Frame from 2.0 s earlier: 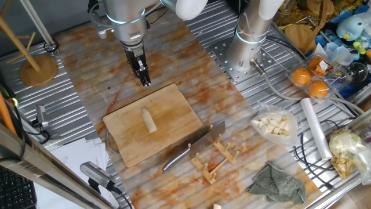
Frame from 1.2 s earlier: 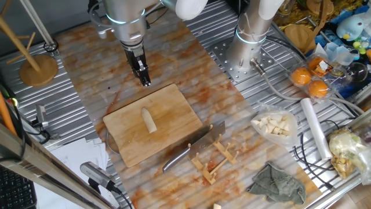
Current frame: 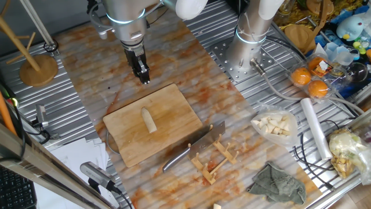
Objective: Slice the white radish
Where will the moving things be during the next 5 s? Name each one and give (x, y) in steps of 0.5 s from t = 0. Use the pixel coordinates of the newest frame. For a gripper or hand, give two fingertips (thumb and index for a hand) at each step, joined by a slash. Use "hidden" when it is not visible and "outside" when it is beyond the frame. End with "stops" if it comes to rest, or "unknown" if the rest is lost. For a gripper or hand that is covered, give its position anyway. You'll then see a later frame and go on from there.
grey-green cloth: (277, 185) (277, 185) (277, 185) (277, 185) (277, 185) (277, 185) (277, 185) (275, 179) (270, 166) (268, 160) (268, 160)
human hand: outside outside outside outside outside outside (269, 197)/(265, 185) (243, 172)/(242, 158) (247, 173)/(245, 158) (246, 175)/(244, 161) (244, 179)/(240, 166)
gripper: (146, 85)/(135, 68) (143, 83)/(138, 74) (142, 82)/(142, 82) (151, 104)/(151, 104) (151, 104)/(151, 104) (151, 104)/(151, 104) (150, 105)/(150, 105) (162, 108)/(160, 107) (186, 125)/(179, 120) (198, 133)/(190, 126) (200, 135)/(192, 128)

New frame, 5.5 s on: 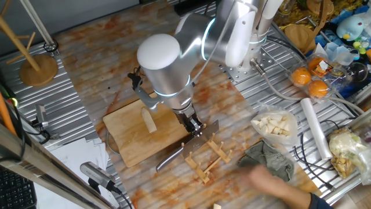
human hand: (241, 182)/(237, 171) (239, 188)/(236, 177) (237, 195)/(234, 185) (236, 199)/(234, 189) stops
gripper: (197, 133)/(190, 126) (197, 134)/(190, 127) (199, 138)/(192, 132) (200, 142)/(193, 136) (202, 145)/(195, 139) (203, 147)/(195, 141) stops

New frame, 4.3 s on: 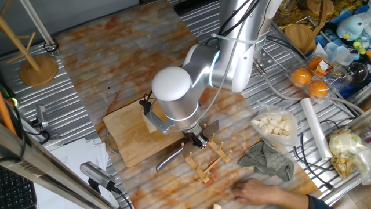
steel cleaver: (191, 144) (192, 144) (192, 145) (192, 145) (192, 145) (192, 145) (187, 143) (185, 138) (183, 132) (180, 127) (175, 125)
human hand: (236, 199)/(234, 189) (236, 199)/(234, 189) (236, 199)/(234, 189) (236, 199)/(234, 189) (236, 199)/(234, 189) (236, 199)/(234, 189) (236, 199)/(234, 189) (236, 199)/(234, 189) (236, 199)/(234, 189) (234, 195)/(232, 184) (231, 185)/(227, 171)
gripper: (201, 145)/(197, 142) (201, 145)/(197, 142) (201, 145)/(198, 142) (201, 145)/(198, 142) (201, 145)/(198, 142) (201, 145)/(197, 142) (196, 141)/(195, 141) (192, 130)/(192, 130) (191, 130)/(191, 130) (189, 125)/(188, 125) (182, 121)/(182, 121)

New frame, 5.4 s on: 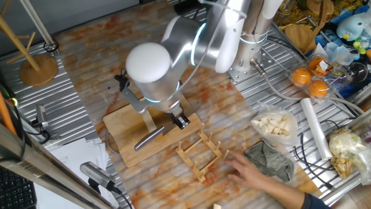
steel cleaver: (171, 124) (171, 124) (172, 124) (172, 124) (171, 124) (167, 121) (162, 118) (153, 112) (149, 116) (149, 119) (149, 120)
wooden knife rack: (202, 154) (205, 158) (210, 164) stops
human hand: (228, 176)/(224, 161) (229, 178)/(225, 166) (233, 181)/(229, 174) (235, 191)/(232, 183) (237, 200)/(234, 190) stops
gripper: (180, 122)/(179, 122) (179, 123)/(179, 123) (180, 123)/(180, 123) (180, 122)/(180, 122) (180, 123)/(180, 123) (180, 123)/(180, 123) (172, 114)/(172, 114) (163, 112)/(163, 112) (158, 118)/(158, 118) (158, 121)/(158, 121) (158, 121)/(158, 121)

